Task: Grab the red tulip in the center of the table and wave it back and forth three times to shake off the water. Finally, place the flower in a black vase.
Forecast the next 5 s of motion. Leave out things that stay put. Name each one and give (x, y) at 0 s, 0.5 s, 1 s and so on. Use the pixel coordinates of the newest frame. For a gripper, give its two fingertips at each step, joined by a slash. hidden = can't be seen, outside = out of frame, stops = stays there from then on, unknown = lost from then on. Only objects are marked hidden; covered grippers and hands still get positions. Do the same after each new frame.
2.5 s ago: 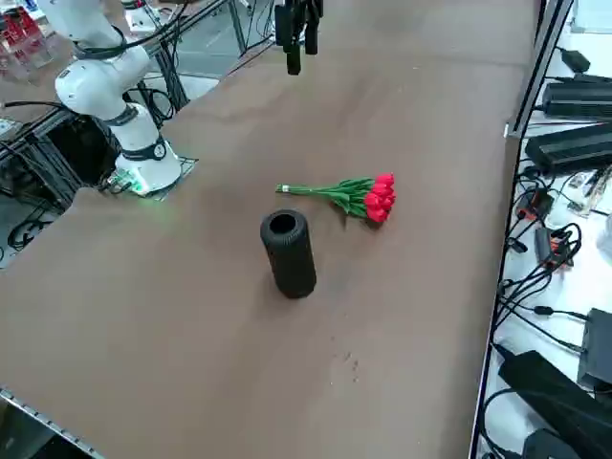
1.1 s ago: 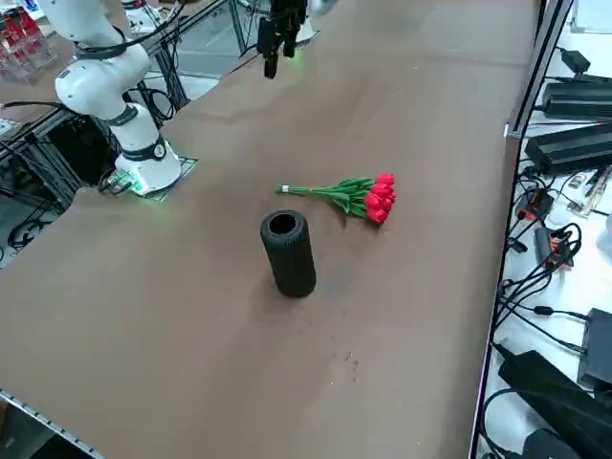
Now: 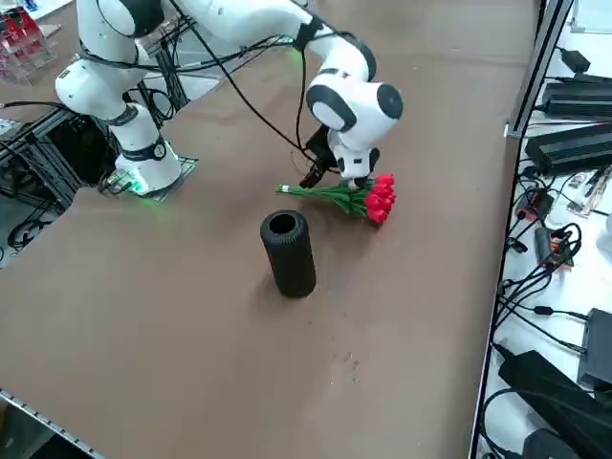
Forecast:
red tulip bouquet: (352, 197) (352, 197) (352, 197) (353, 198) (353, 200) (359, 200) (375, 176) (394, 129) (397, 80) (401, 31) (396, 20)
gripper: (303, 185)/(317, 163) (305, 202)/(320, 181) (304, 208)/(318, 187) (306, 208)/(318, 188) (311, 201)/(314, 196) (315, 199)/(318, 196) (331, 177)/(334, 175) (344, 131)/(347, 129) (353, 86)/(356, 84) (368, 79)/(372, 77) (349, 57)/(355, 55)

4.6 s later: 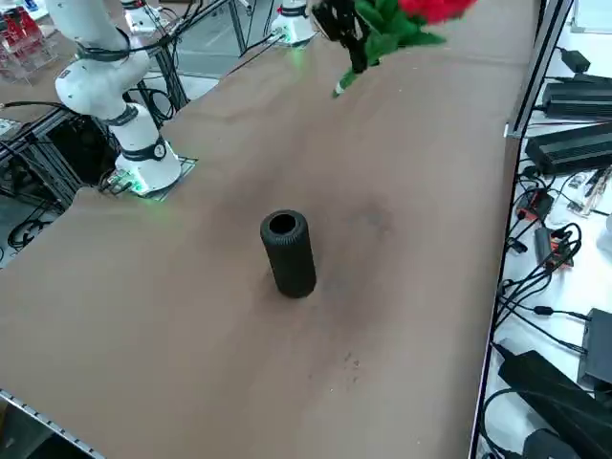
red tulip bouquet: (402, 19) (395, 20) (388, 21) (378, 24) (365, 29) (375, 23) (378, 19) (361, 19) (356, 17) (362, 14) (362, 12)
gripper: (363, 72)/(367, 70) (352, 62)/(358, 60) (386, 37)/(391, 35) outside (379, 14)/(382, 12) (355, 65)/(360, 64) (354, 75)/(358, 73) (369, 16)/(373, 14) (362, 9)/(365, 8) (343, 59)/(348, 57) (310, 120)/(315, 118)

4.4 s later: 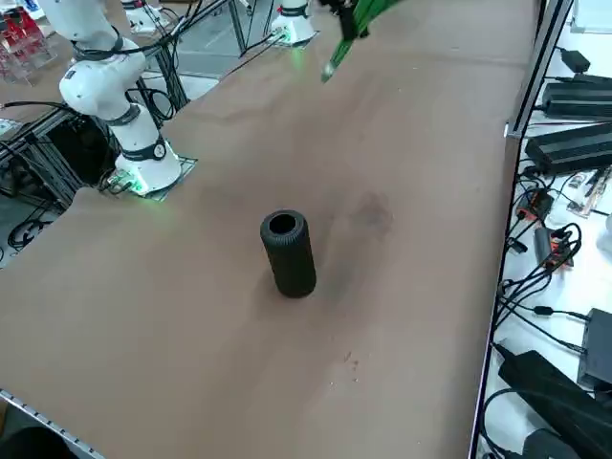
red tulip bouquet: (361, 14) (362, 12) (363, 11) (357, 10) (343, 12) (330, 14) (303, 42) (263, 96) (260, 123) (270, 140) (274, 159)
gripper: (354, 40)/(358, 38) (313, 114)/(318, 112) (329, 85)/(333, 83) (348, 17)/(352, 16) (343, 7)/(347, 6) (332, 40)/(337, 40) (281, 117)/(287, 117) (267, 174)/(273, 173) (269, 198)/(275, 198) (283, 207)/(289, 207) (283, 212)/(298, 213)

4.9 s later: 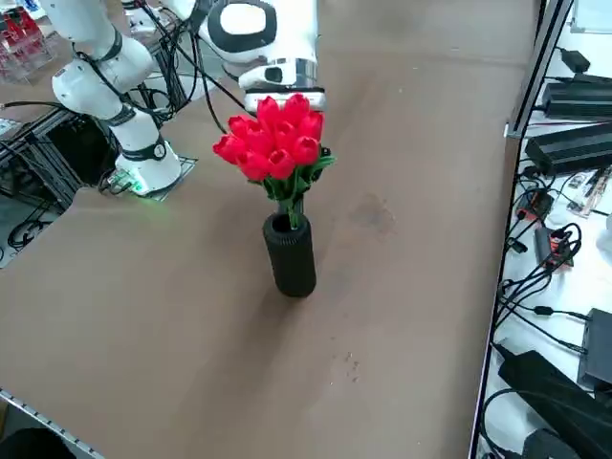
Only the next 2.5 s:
red tulip bouquet: (277, 153) (265, 178) (253, 204) (241, 229) stops
gripper: (288, 212)/(296, 212) (265, 188)/(305, 193) (264, 151)/(309, 159) (278, 116)/(321, 119) (288, 98)/(323, 90) (274, 101)/(301, 80)

